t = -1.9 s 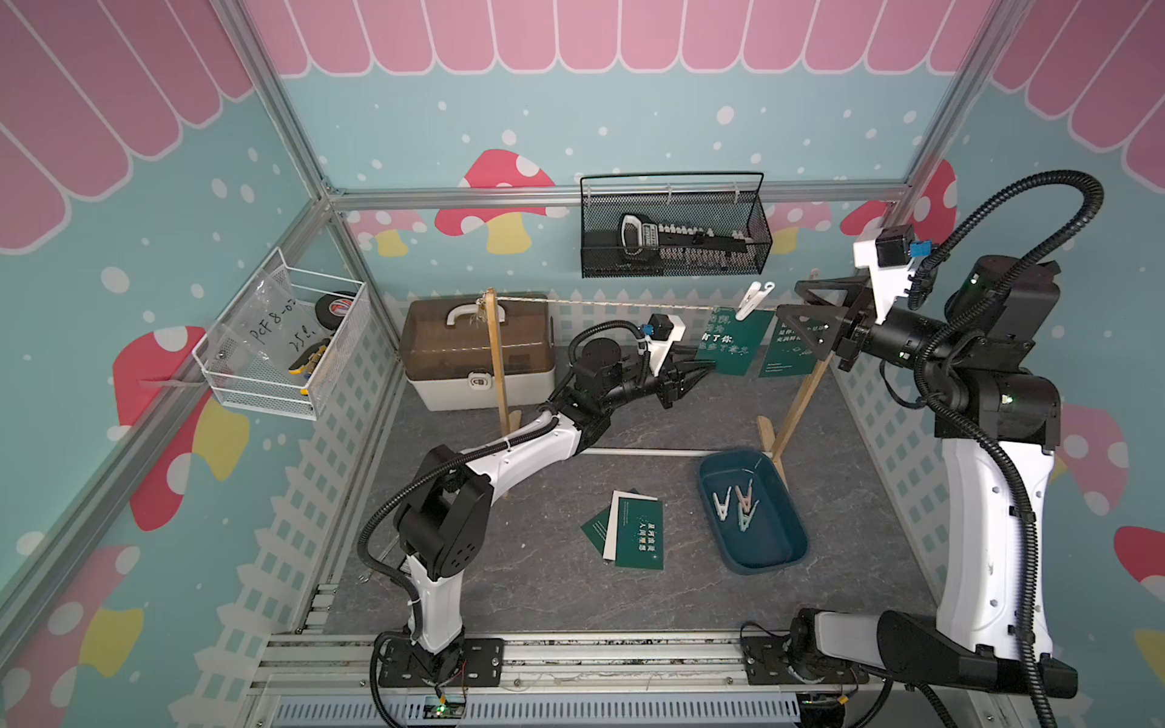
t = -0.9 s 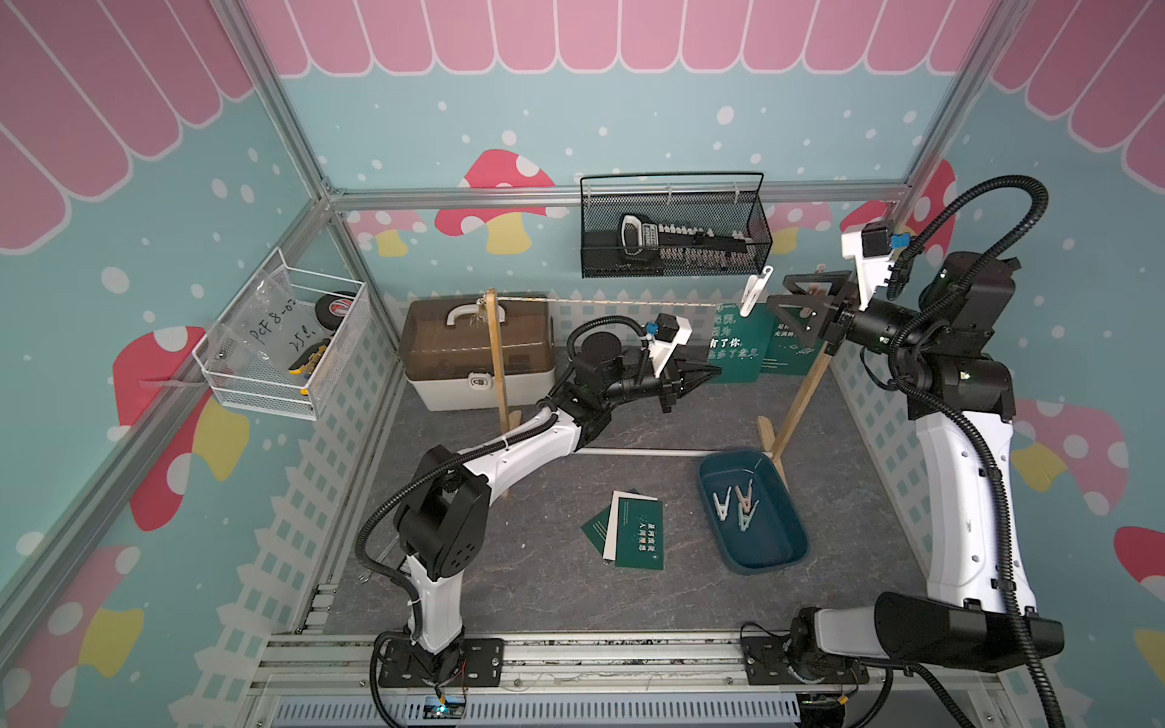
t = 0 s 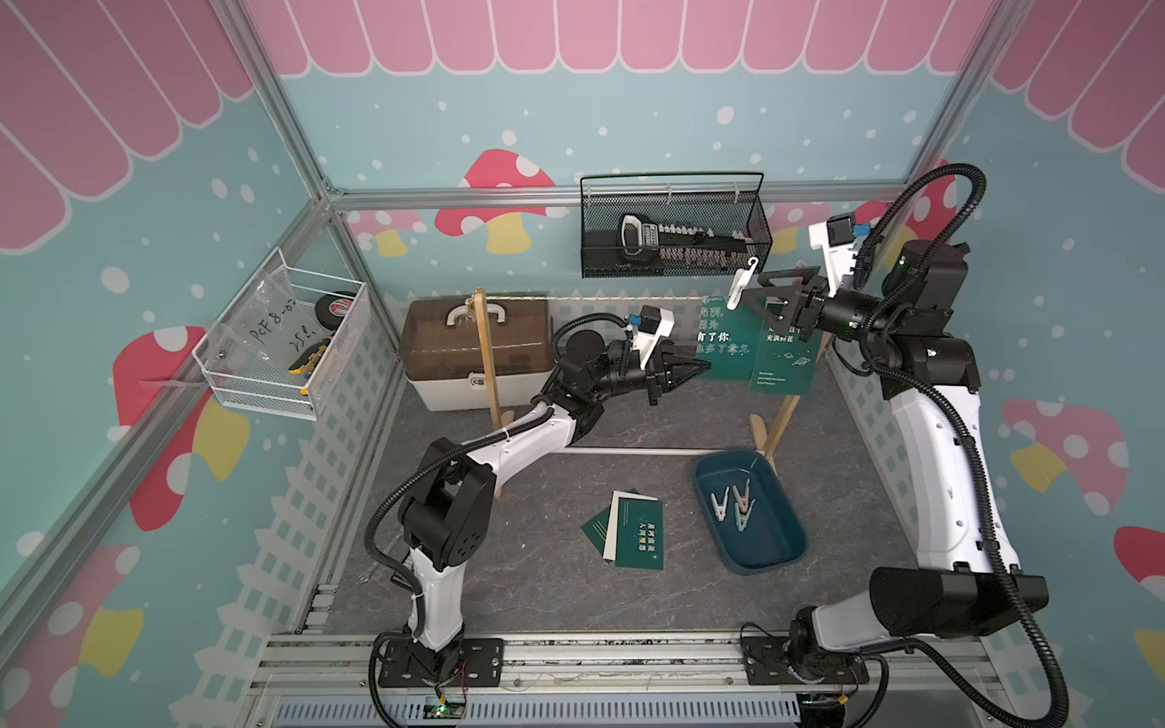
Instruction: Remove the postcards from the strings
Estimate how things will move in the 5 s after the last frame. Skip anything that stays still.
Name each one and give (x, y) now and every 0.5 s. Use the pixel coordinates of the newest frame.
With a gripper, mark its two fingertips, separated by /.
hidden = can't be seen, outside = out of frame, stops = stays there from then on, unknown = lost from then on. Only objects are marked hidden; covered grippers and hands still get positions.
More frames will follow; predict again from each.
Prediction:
green postcard with large characters: (728, 340) (728, 338) (729, 337) (730, 337) (730, 337) (731, 338) (732, 340) (732, 342) (733, 345) (725, 362) (709, 378)
white clothespin with hook: (741, 284) (741, 283) (738, 280) (737, 278) (737, 278) (740, 278) (743, 285) (745, 292) (747, 291) (760, 283) (776, 319)
robot's left gripper: (709, 364)/(710, 365) (710, 364)/(710, 365) (712, 365)/(712, 366) (712, 364)/(712, 365) (713, 365)/(713, 365) (713, 365)/(713, 365) (711, 364)/(711, 364) (710, 363)/(710, 363) (710, 365)/(710, 365) (702, 385)/(702, 386) (692, 396)/(692, 397)
robot's right gripper: (743, 293)/(759, 279) (732, 290)/(748, 276) (720, 283)/(739, 269) (725, 275)/(748, 263) (719, 278)/(741, 267) (711, 282)/(728, 271) (716, 285)/(728, 272) (724, 283)/(729, 277) (726, 281)/(730, 276) (738, 269)/(744, 265) (763, 262)/(769, 257)

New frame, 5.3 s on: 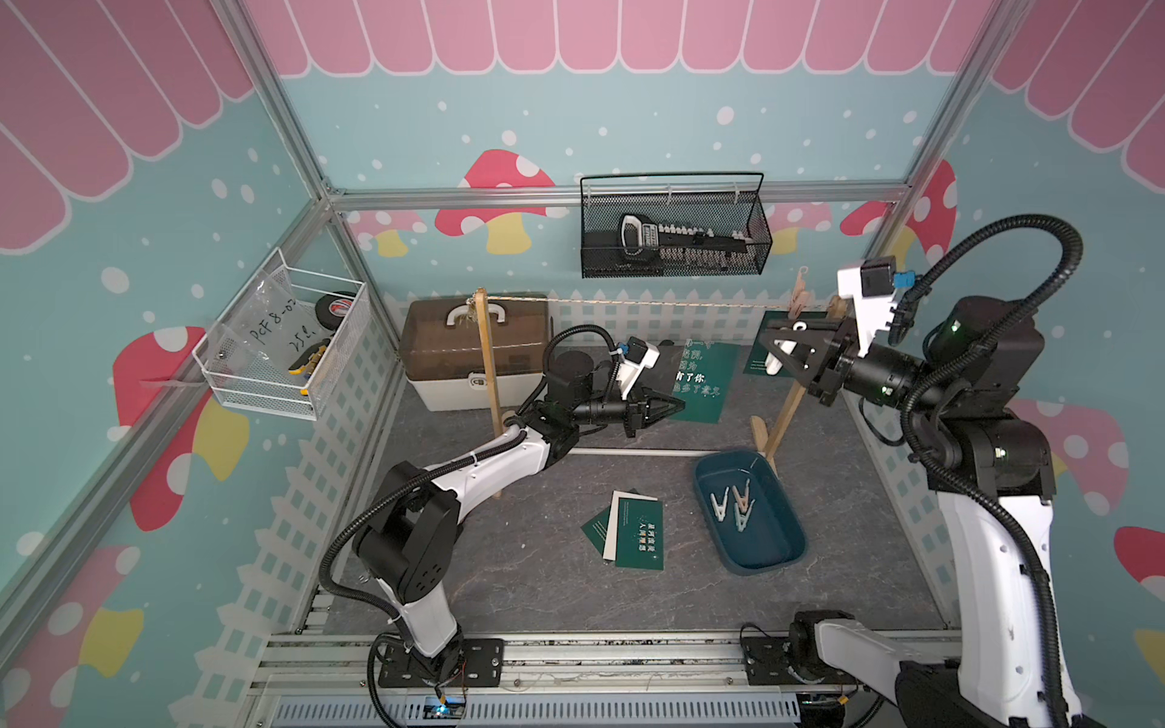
green postcard with large characters: (703, 382) (687, 443) (671, 492) (653, 514) (639, 529) (636, 537) stops
white clothespin with hook: (781, 351) (763, 445) (753, 509) (755, 510) (756, 514) stops
robot's left gripper: (684, 404)/(684, 405) (660, 460)/(660, 460) (655, 512)/(655, 512) (639, 538)/(640, 538) (633, 546)/(633, 546) (613, 554)/(630, 554) (595, 531)/(623, 535) (658, 424)/(688, 442) (721, 366)/(746, 388) (742, 351)/(755, 367) (756, 362)/(763, 371)
robot's right gripper: (762, 333)/(767, 327) (732, 464)/(737, 462) (746, 490)/(753, 492) (747, 494)/(755, 497) (740, 496)/(757, 502) (744, 474)/(768, 480) (755, 431)/(778, 434) (784, 396)/(804, 396) (816, 330)/(833, 322) (842, 293)/(857, 278) (838, 294)/(850, 280)

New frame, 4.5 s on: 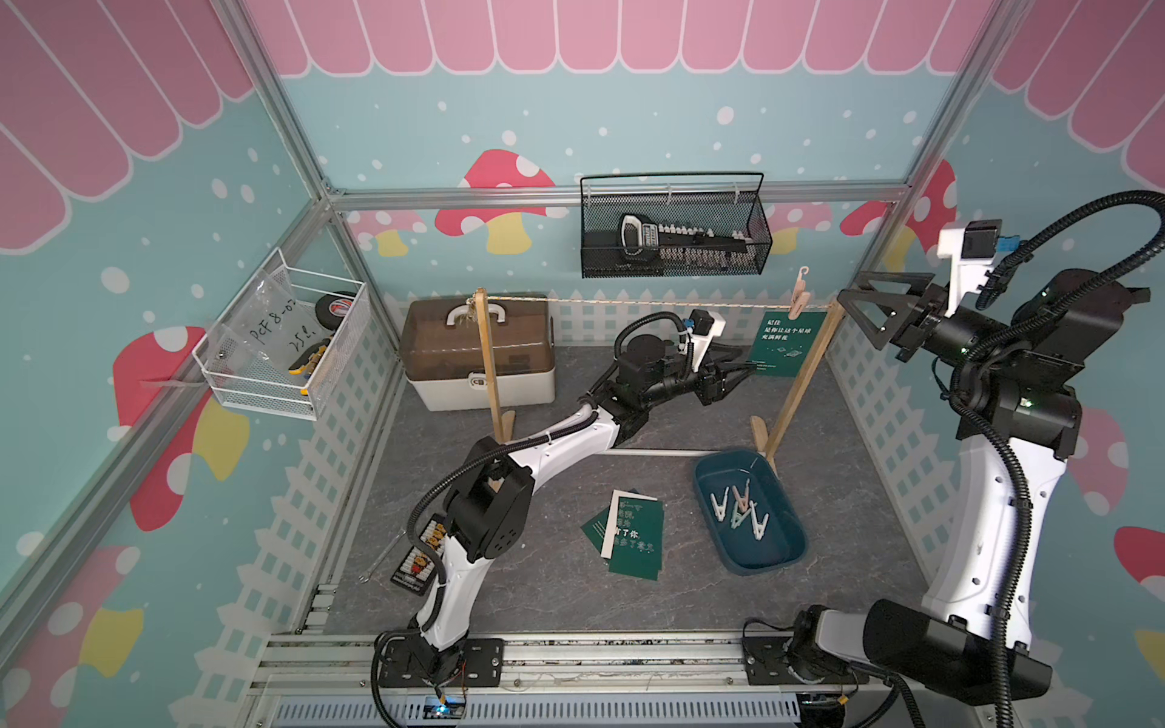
pink clothespin with hook: (799, 295) (798, 293) (797, 291) (793, 288) (790, 278) (788, 274) (784, 271) (775, 275) (772, 275) (765, 275) (761, 275)
robot's left gripper: (742, 351)/(755, 367) (756, 362)/(763, 371) (760, 374)/(761, 375) (757, 379)/(758, 379) (754, 373)/(754, 374) (757, 369)/(757, 369) (757, 369)/(757, 369) (756, 370)/(756, 370) (756, 369)/(756, 370) (751, 368)/(751, 369) (738, 367)/(738, 367)
robot's right gripper: (842, 293)/(857, 278) (838, 294)/(850, 280) (838, 294)/(849, 279) (825, 285)/(832, 272) (816, 281)/(823, 269) (795, 269)/(801, 258) (791, 264)/(800, 255) (779, 266)/(790, 255) (775, 264)/(787, 253) (774, 269)/(787, 260) (766, 271)/(782, 261)

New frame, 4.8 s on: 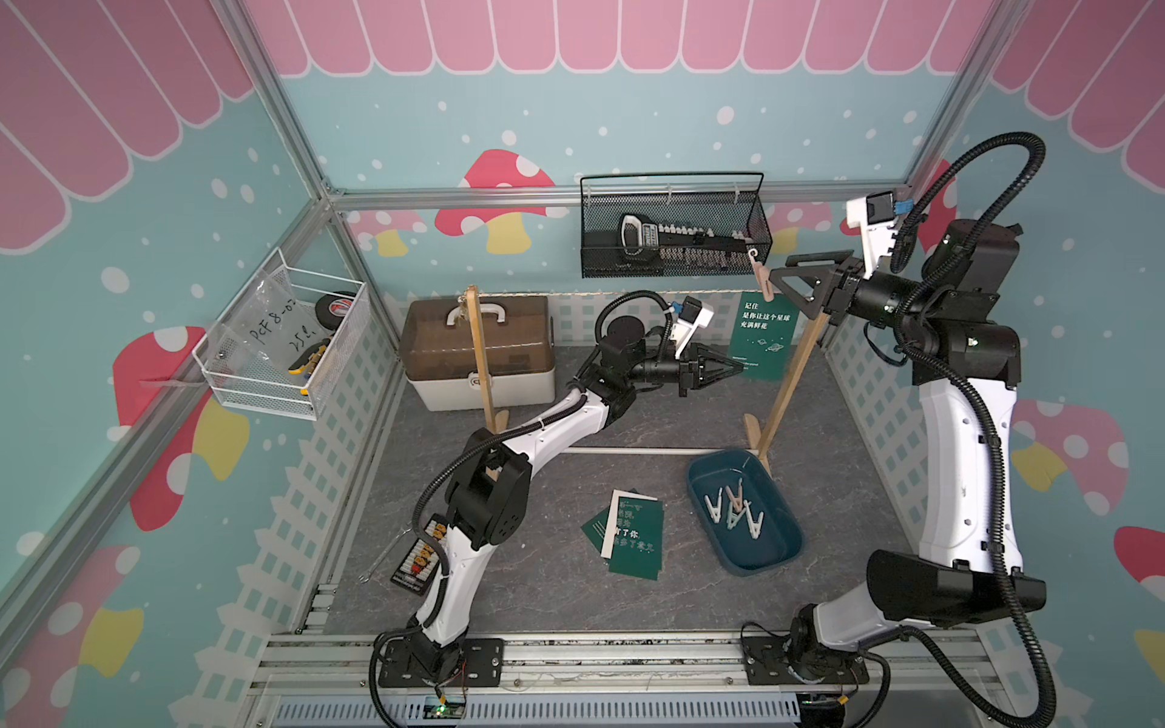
robot's right gripper: (772, 273)/(787, 263) (754, 262)/(769, 254) (741, 267)/(757, 260) (736, 278)/(751, 268) (732, 278)/(745, 268) (734, 275)/(742, 269) stops

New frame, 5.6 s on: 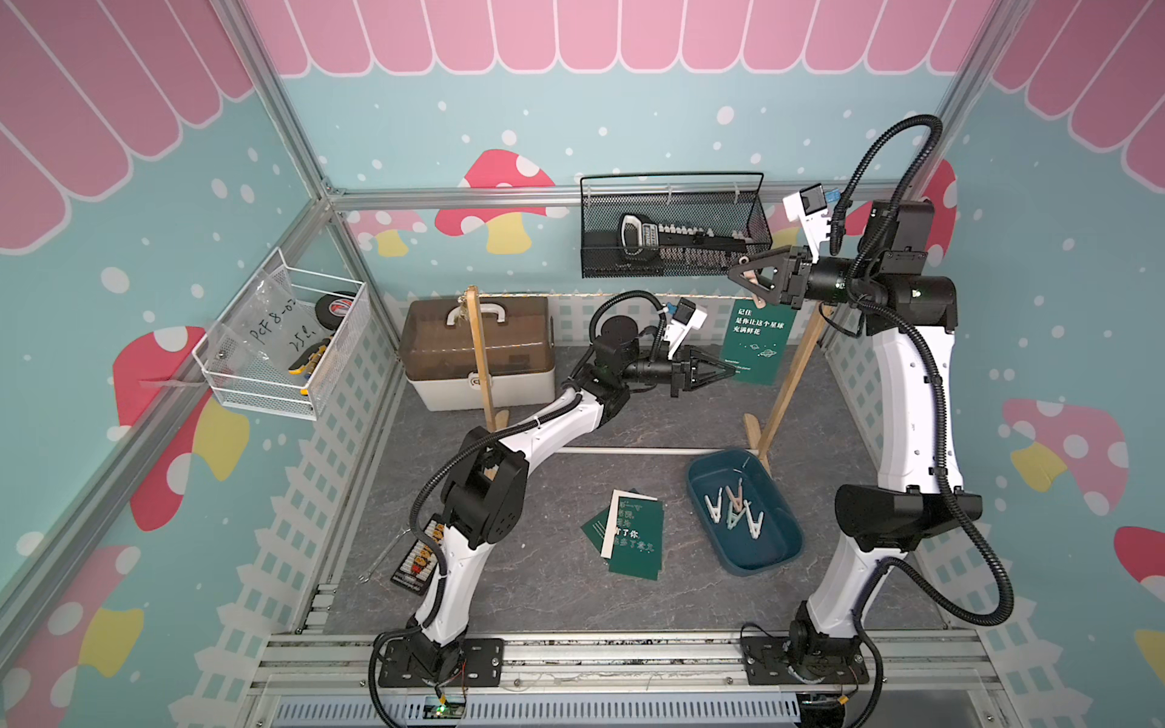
green postcard with small characters: (755, 340) (754, 342) (751, 352) (746, 368) (742, 374) (713, 403) (683, 451) (654, 504) (637, 535) stops
pink clothespin with hook: (754, 282) (754, 289) (755, 288) (759, 281) (791, 288) (783, 400) (769, 457) (761, 490) (754, 509) stops
robot's left gripper: (734, 370)/(734, 371) (732, 369)/(732, 369) (733, 368)/(733, 368) (725, 395)/(725, 395) (721, 402)/(721, 402) (700, 427)/(700, 427) (647, 492)/(647, 492) (635, 545)/(635, 545) (614, 561)/(625, 559) (586, 546)/(609, 547) (504, 464)/(539, 464)
robot's right gripper: (730, 272)/(735, 266) (731, 271)/(734, 267) (734, 267)/(736, 264) (740, 257)/(742, 254) (773, 246)/(776, 242) (772, 370)/(775, 366) (739, 452)/(742, 452) (746, 478)/(750, 480) (746, 488)/(751, 490) (744, 488)/(750, 490) (735, 484)/(755, 490)

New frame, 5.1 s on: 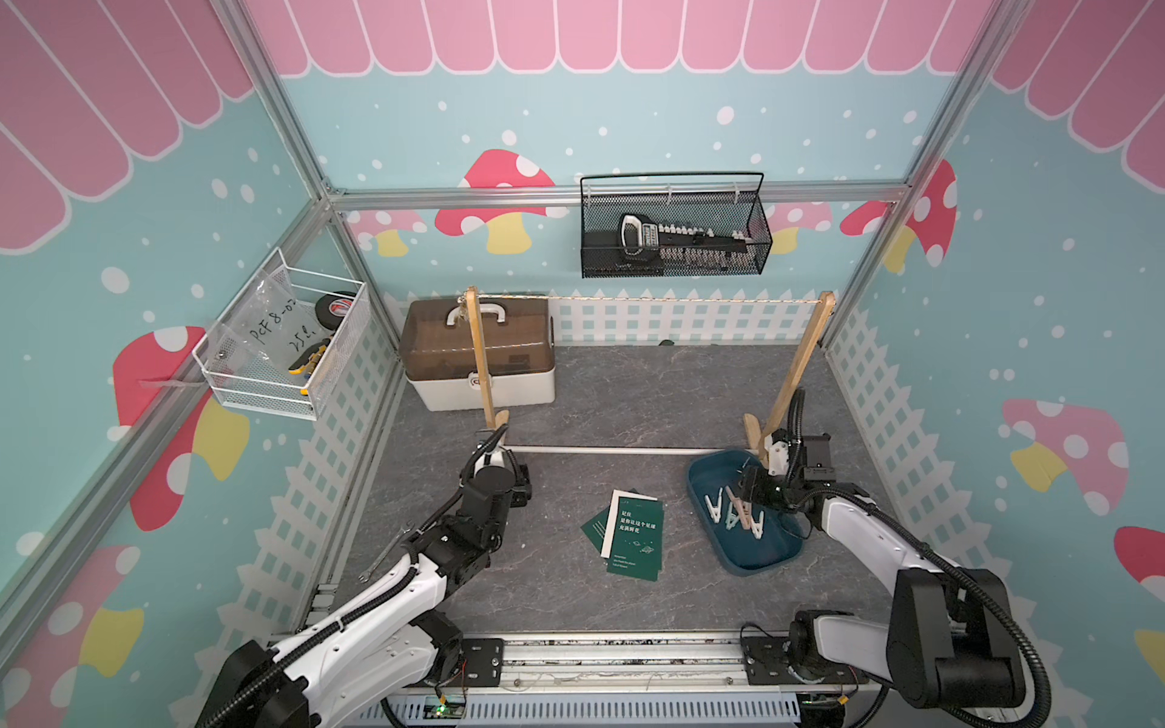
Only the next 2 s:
robot's left gripper: (486, 460)/(522, 458) (410, 459)/(446, 441) (410, 453)/(450, 434) (431, 440)/(475, 428) (437, 435)/(481, 426)
robot's right gripper: (734, 482)/(756, 489) (758, 455)/(796, 462) (790, 454)/(840, 469) (773, 446)/(821, 454) (756, 432)/(803, 434)

